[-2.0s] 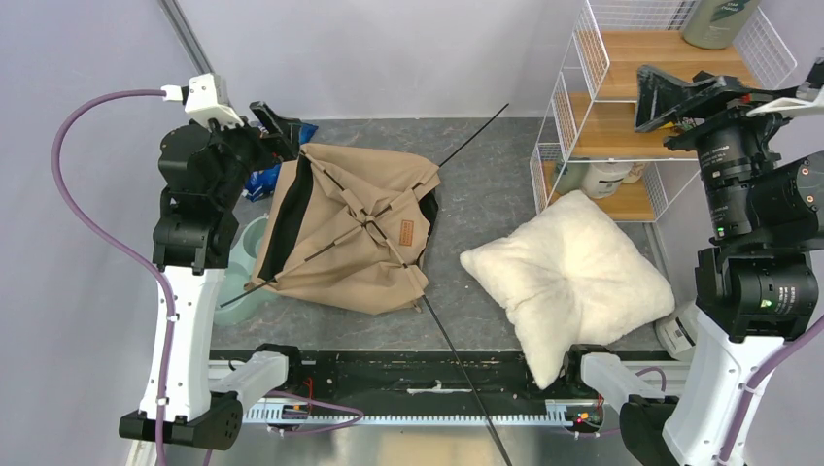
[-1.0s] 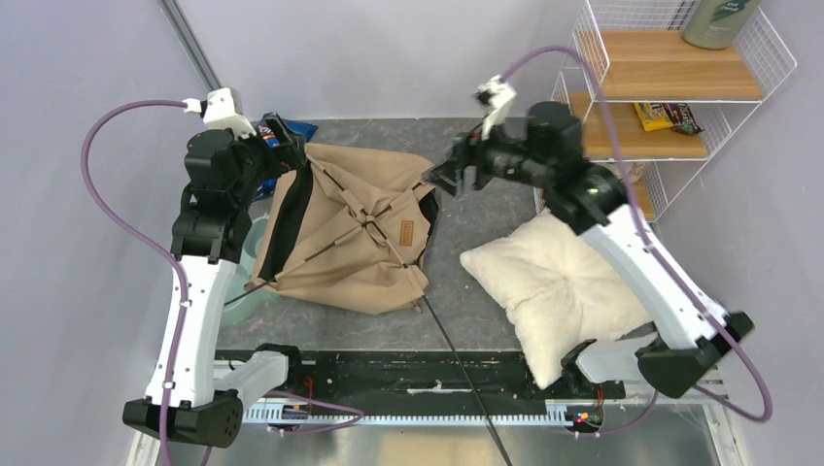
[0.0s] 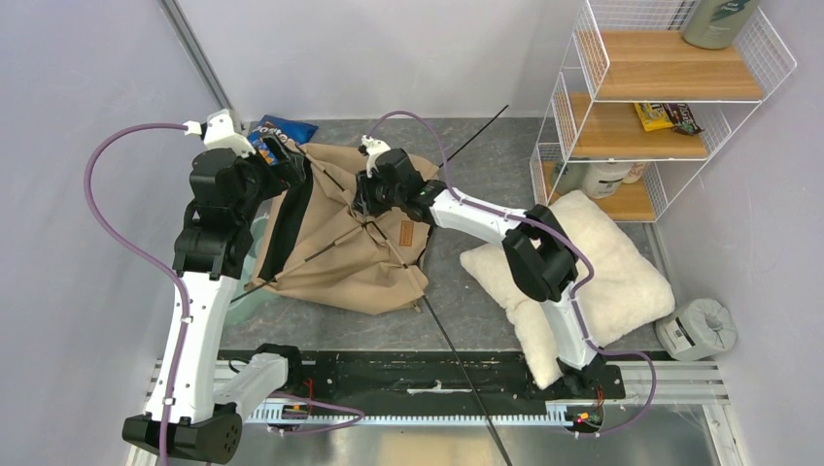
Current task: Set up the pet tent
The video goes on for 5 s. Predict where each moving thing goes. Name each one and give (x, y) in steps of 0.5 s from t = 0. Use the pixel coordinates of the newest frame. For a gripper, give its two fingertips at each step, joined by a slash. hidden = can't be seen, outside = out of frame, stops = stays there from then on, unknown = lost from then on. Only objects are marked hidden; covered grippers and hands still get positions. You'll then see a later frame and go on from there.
tan fabric pet tent with black poles: (348, 228) (348, 228) (348, 228) (351, 218) (363, 201) (376, 197) (383, 196) (384, 195) (384, 194) stops
robot's left gripper: (263, 167)/(298, 155) (262, 168)/(296, 156) (261, 169)/(296, 156) (258, 169)/(293, 156) (259, 171)/(293, 158) (263, 173)/(297, 160) (277, 180)/(310, 167) (321, 221)/(349, 212) (327, 234)/(350, 222) (314, 225)/(338, 213) (319, 222)/(343, 210)
robot's right gripper: (354, 207)/(361, 204) (348, 204)/(363, 198) (354, 213)/(354, 213) (360, 190)/(360, 190) (383, 178)/(383, 178) (397, 179)/(397, 179) (388, 179)/(419, 178) (419, 293)/(449, 283) (426, 346)/(435, 342) (418, 328)/(418, 328) (417, 306)/(417, 306)

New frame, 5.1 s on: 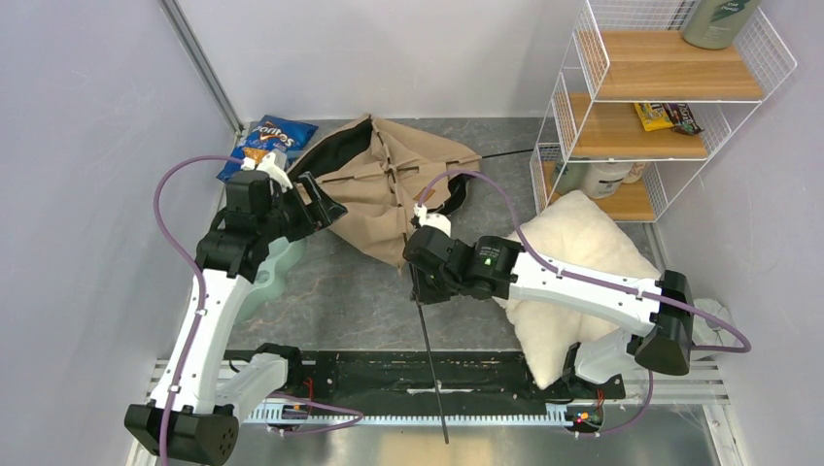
tan fabric pet tent with black poles: (381, 187) (370, 171) (359, 163) (357, 160) (360, 154) (363, 147) (365, 142) (363, 137) (364, 131) (360, 129) (358, 126)
robot's left gripper: (321, 221)/(344, 210) (341, 212)/(360, 206) (350, 213)/(364, 208) (363, 205)/(363, 205) (369, 193)/(369, 193) (369, 174)/(369, 174) (369, 173)/(369, 173) (355, 167)/(374, 159) (340, 173)/(361, 169) (339, 217)/(358, 208) (339, 201)/(359, 199)
robot's right gripper: (416, 296)/(416, 296) (388, 261)/(388, 261) (368, 246)/(368, 246) (360, 244)/(360, 244) (361, 263)/(372, 258) (377, 297)/(389, 287) (387, 298)/(387, 298) (382, 288)/(382, 288) (368, 266)/(368, 266) (356, 258)/(356, 258) (338, 238)/(338, 238)

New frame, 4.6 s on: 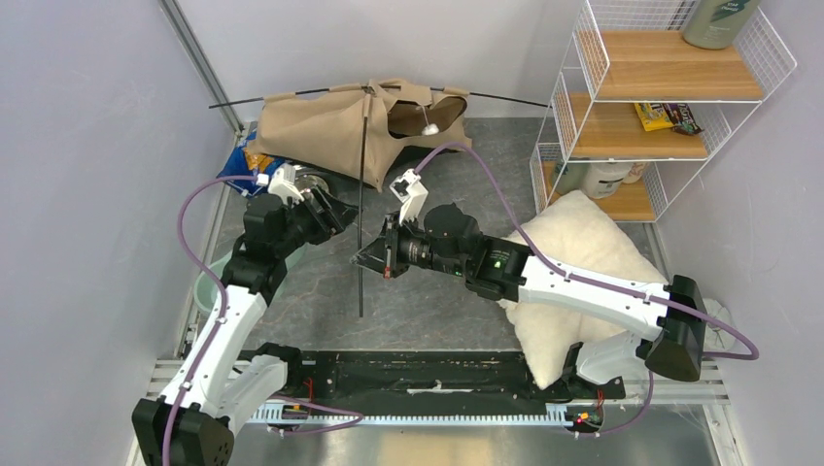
robot's left gripper: (340, 218)/(359, 208) (339, 199)/(358, 199) (350, 182)/(372, 191) (357, 163)/(384, 172) (358, 154)/(371, 157) (366, 156)/(366, 156) (369, 165)/(369, 165) (366, 187)/(366, 187) (357, 208)/(357, 208) (353, 222)/(353, 222) (354, 231)/(354, 231)
robot's right gripper: (354, 256)/(354, 256) (333, 232)/(333, 232) (315, 215)/(315, 215) (308, 212)/(308, 212) (306, 213)/(306, 213) (304, 211)/(304, 211) (323, 217)/(323, 217) (341, 220)/(341, 220) (347, 208)/(347, 208) (344, 199)/(344, 199) (343, 194)/(343, 194)

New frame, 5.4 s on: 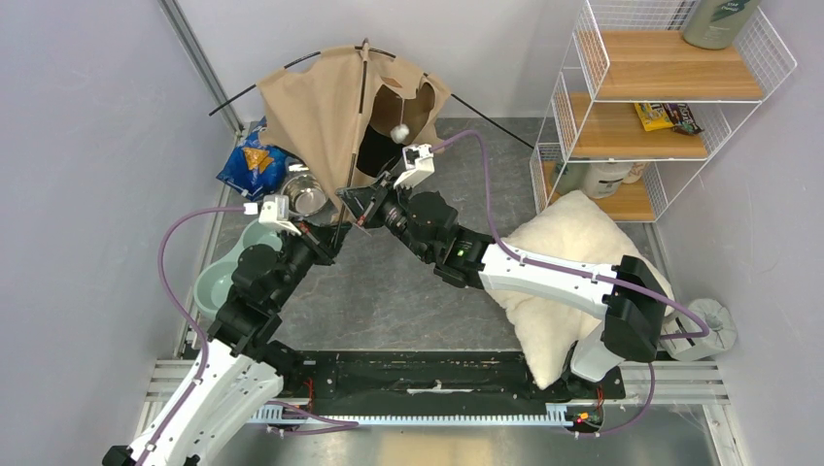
robot's right gripper: (343, 187)/(343, 187) (344, 195)/(352, 195) (336, 232)/(343, 229) (336, 232)/(344, 228) (337, 231)/(337, 231) (337, 224)/(337, 224) (334, 210)/(334, 210) (332, 200)/(332, 200) stops

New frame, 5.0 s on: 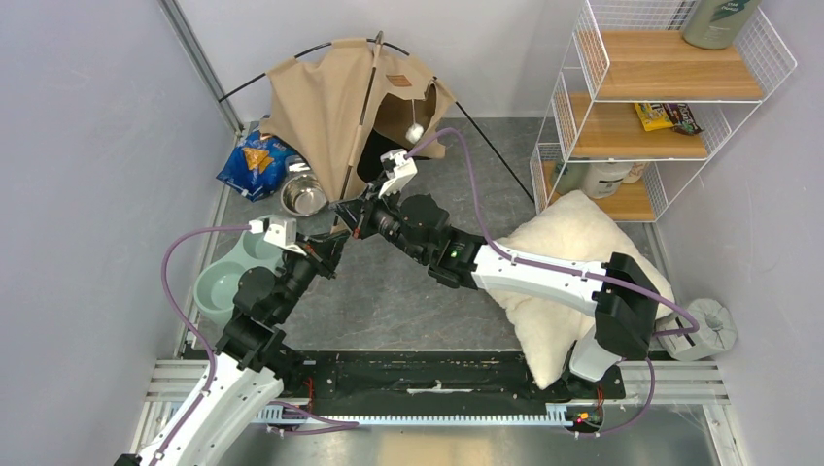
robot's left gripper: (349, 231)/(349, 231) (348, 232)/(348, 232) (347, 232)/(347, 232) (348, 234)/(348, 234) (350, 233)/(350, 233) (351, 233)/(351, 233) (350, 235)/(350, 235) (346, 239)/(354, 241) (343, 242)/(357, 246) (347, 219)/(354, 222) (353, 211)/(356, 212)

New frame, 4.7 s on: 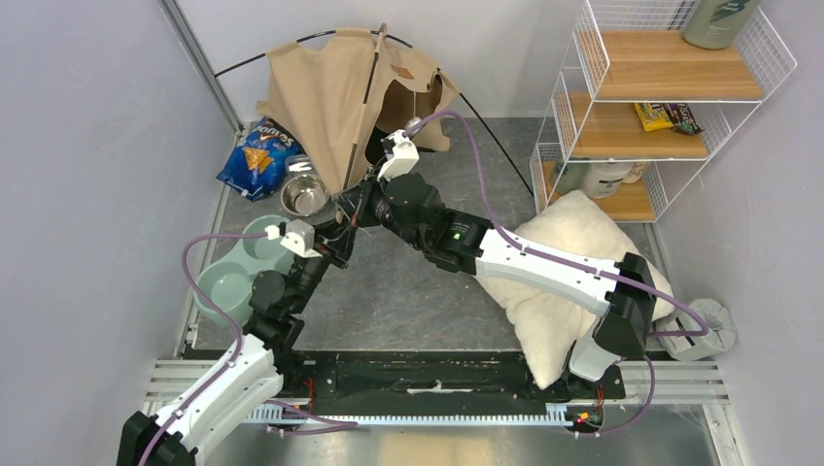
robot's left gripper: (351, 213)/(358, 217) (354, 208)/(354, 208) (341, 204)/(346, 207) (346, 203)/(354, 207) (342, 198)/(354, 204) (334, 199)/(346, 204) (344, 202)/(344, 202) (342, 207)/(342, 207) (342, 210)/(342, 210) stops
robot's right gripper: (338, 195)/(338, 195) (338, 192)/(338, 192) (337, 190)/(337, 190) (336, 193)/(336, 193) (336, 192)/(336, 192) (335, 193)/(335, 193) (335, 193)/(335, 193) (331, 193)/(331, 193) (330, 195)/(330, 195) (328, 201)/(328, 201) (336, 215)/(358, 211)

